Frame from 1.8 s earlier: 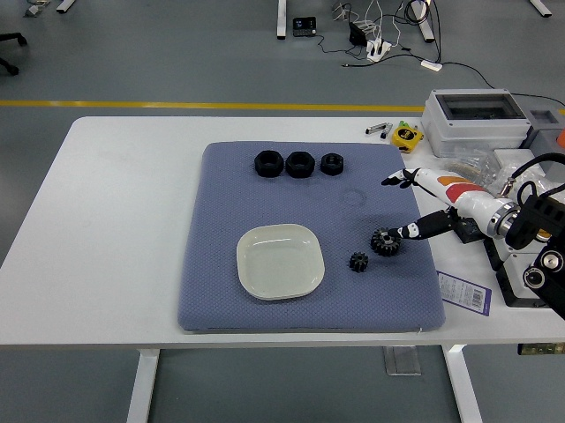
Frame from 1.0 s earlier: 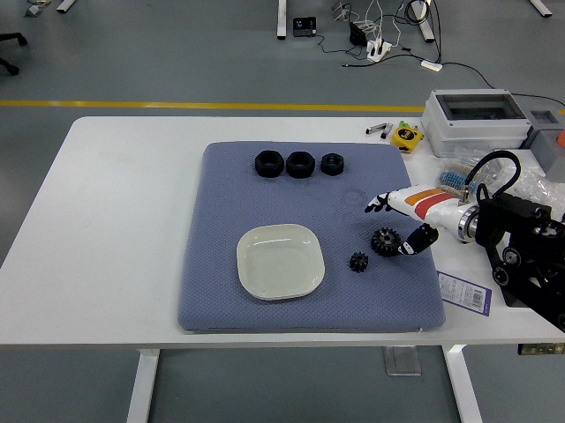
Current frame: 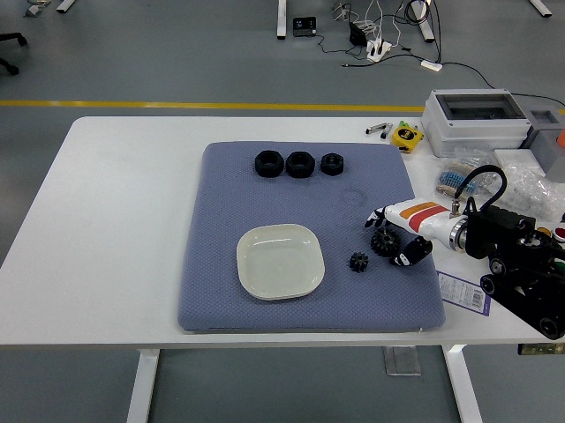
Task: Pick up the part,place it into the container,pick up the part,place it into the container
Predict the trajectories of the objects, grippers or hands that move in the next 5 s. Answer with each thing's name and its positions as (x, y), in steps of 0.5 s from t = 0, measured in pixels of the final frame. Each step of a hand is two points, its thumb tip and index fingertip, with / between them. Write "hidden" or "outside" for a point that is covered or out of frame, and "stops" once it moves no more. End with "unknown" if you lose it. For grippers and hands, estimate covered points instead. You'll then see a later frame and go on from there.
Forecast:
large black gear: (386, 241) (384, 241) (373, 235) (313, 242) (283, 259) (281, 262) stops
five-fingered robot hand: (391, 262)/(366, 226) (386, 258)/(369, 228) (371, 250)/(361, 224) (313, 259)/(301, 229) (291, 269)/(267, 227) (310, 264)/(282, 216) (338, 262)/(314, 217) (362, 270)/(343, 232) (362, 273)/(348, 248) (364, 269)/(351, 252) (366, 267)/(352, 252)

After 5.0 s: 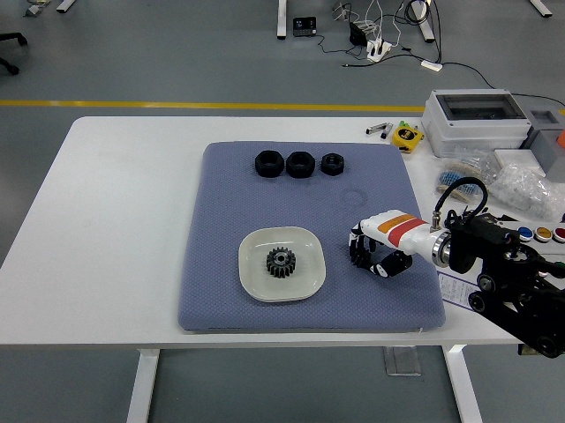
small black gear: (361, 258) (335, 235) (291, 246) (282, 253) stops
five-fingered robot hand: (366, 267)/(352, 252) (341, 245)/(326, 229) (299, 256)/(282, 239) (290, 263)/(271, 247) (292, 264)/(265, 244) (294, 263)/(261, 238) (300, 251)/(268, 216) (310, 230)/(291, 181) (320, 198)/(325, 152) (420, 124)/(402, 123) (465, 130)/(438, 137)

